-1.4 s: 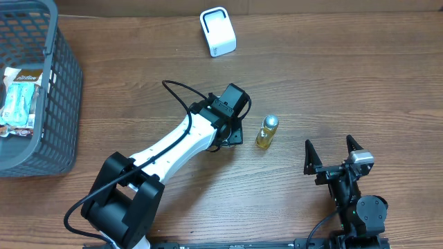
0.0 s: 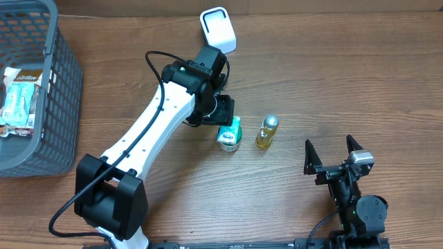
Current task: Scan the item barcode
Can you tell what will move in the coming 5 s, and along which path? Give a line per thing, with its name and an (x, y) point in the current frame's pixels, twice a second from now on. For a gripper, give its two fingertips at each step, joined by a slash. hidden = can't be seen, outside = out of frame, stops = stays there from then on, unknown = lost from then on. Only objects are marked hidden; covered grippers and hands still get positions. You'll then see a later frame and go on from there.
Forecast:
small teal tissue pack: (229, 131) (229, 131) (228, 131) (228, 131) (218, 133) (208, 136) (219, 140) (214, 141) (207, 141) stops
green-lidded jar: (230, 136) (230, 136) (230, 136) (230, 136) (230, 136) (230, 136) (242, 137) (246, 138) stops
robot's left gripper: (210, 121)/(231, 121) (216, 128)/(232, 128) (220, 128)/(230, 128) (224, 127)/(225, 127) (195, 117)/(196, 117) (205, 133)/(205, 133) (222, 136)/(222, 136) (207, 134)/(207, 134) (196, 139)/(207, 138) (190, 138)/(207, 135) (196, 137)/(208, 136)

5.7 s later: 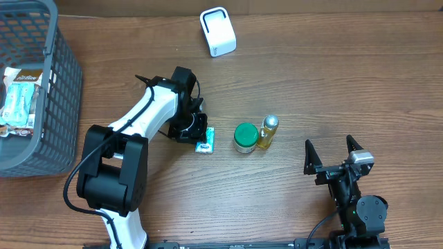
small teal tissue pack: (205, 140) (205, 140) (205, 140) (204, 140) (205, 140) (196, 137) (194, 131) (189, 138) (201, 147) stops
robot's left gripper: (197, 142)/(205, 142) (197, 144)/(205, 143) (196, 143)/(204, 142) (194, 142)/(204, 139) (197, 142)/(205, 140) (194, 143)/(195, 143) (189, 133)/(189, 133) (186, 143)/(186, 143) (198, 149)/(198, 149) (199, 149)/(200, 149) (198, 149)/(201, 151)

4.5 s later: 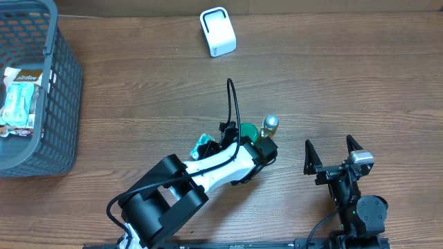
robot's left gripper: (199, 149)/(200, 149) (198, 149)/(201, 151) (198, 149)/(202, 151) (202, 148)/(206, 149) (210, 137)/(218, 140) (209, 136)/(225, 143) (203, 135)/(221, 140) (203, 138)/(222, 143) (193, 145)/(218, 150) (197, 152)/(216, 156) (201, 150)/(216, 153)

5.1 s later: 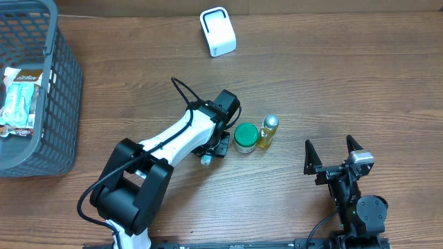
small teal tissue pack: (208, 152) (212, 147) (216, 142) (219, 138) stops
robot's left gripper: (202, 149)/(217, 152) (207, 145)/(214, 146) (213, 135)/(221, 134) (212, 135)/(225, 134) (209, 128)/(229, 127) (194, 91)/(217, 92) outside outside outside/(8, 71) outside/(33, 90) (7, 105)/(45, 98)

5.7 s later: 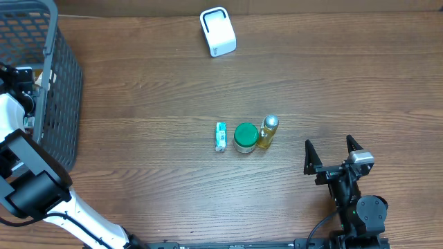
brown and white snack pouch: (21, 102) (22, 101) (25, 99) (26, 98) (49, 79) (71, 61) (93, 43) (162, 111) (171, 126) (175, 127) (176, 127)
robot's left gripper: (17, 108)/(53, 104) (16, 111)/(51, 108) (19, 106)/(56, 106) (25, 107)/(47, 106) (27, 103)/(35, 103) outside (81, 58)/(88, 57) (164, 121)/(169, 122) (166, 132)/(177, 135) (176, 126)/(196, 130) (163, 120)/(191, 122)

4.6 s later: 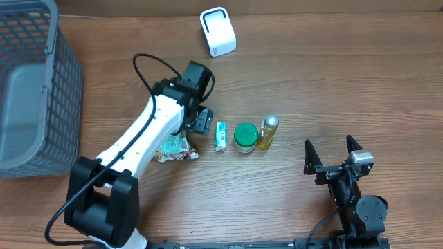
light teal flat packet: (173, 134) (169, 135) (168, 135) (170, 135) (172, 132) (176, 119) (179, 121) (183, 123) (185, 126) (184, 127) (181, 129)
robot's left gripper: (175, 121)/(201, 126) (162, 121)/(185, 121) (162, 127)/(181, 127) (168, 135)/(182, 135) (174, 137)/(175, 137) (177, 117)/(177, 117) (178, 114)/(179, 114) (185, 113)/(185, 113) (187, 124)/(187, 124) (181, 129)/(189, 127) (174, 115)/(197, 110)

